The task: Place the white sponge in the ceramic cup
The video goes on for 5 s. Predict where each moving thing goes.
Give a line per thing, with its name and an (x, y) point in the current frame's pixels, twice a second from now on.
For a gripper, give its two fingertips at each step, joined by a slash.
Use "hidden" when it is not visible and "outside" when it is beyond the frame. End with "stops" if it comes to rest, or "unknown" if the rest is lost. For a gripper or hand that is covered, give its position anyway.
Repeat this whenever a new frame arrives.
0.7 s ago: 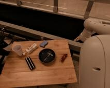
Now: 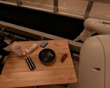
robot's right gripper: (75, 41)/(84, 48) (75, 41)/(85, 48) (75, 41)/(85, 48) (74, 41)/(84, 48) (73, 41)/(83, 48) (73, 40)/(83, 47) (73, 41)/(81, 46) (73, 41)/(79, 45) (71, 42)/(72, 43) (67, 41)/(68, 42) (65, 41)/(66, 42)

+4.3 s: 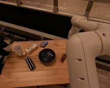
robot's right gripper: (69, 42)/(70, 43) (66, 41)/(67, 42) (62, 42)/(63, 42) (59, 41)/(60, 42) (56, 41)/(57, 42) (53, 41)/(58, 42) (47, 38)/(57, 41) (38, 34)/(47, 39) (37, 36)/(44, 39) (35, 35)/(47, 40) (41, 35)/(51, 42)

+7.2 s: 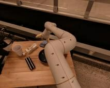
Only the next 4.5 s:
robot's right gripper: (37, 38)/(48, 44) (36, 38)/(47, 43) (35, 40)/(47, 43) (35, 41)/(46, 44) (35, 40)/(47, 43) (39, 43)/(49, 47) (38, 44)/(49, 48) (40, 45)/(47, 47) (43, 45)/(45, 46) (43, 45)/(43, 45)

